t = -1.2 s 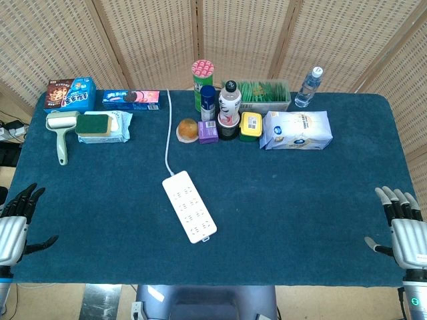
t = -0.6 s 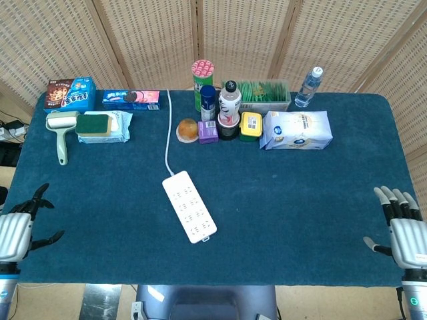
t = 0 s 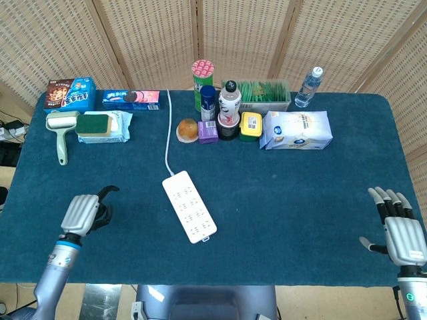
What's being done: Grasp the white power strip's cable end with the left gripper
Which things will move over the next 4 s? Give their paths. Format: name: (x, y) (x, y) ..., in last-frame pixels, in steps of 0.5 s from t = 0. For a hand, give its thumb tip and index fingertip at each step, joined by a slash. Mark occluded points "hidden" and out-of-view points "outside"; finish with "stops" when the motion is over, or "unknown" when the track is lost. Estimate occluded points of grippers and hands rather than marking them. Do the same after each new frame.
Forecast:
left robot hand: (110, 206)/(119, 189) (145, 199)/(154, 185) (161, 198)/(169, 186) (168, 196)/(175, 186) (171, 195)/(177, 186) (172, 195)/(177, 185) (171, 194)/(177, 185) (171, 193)/(177, 183) (156, 195)/(160, 170)

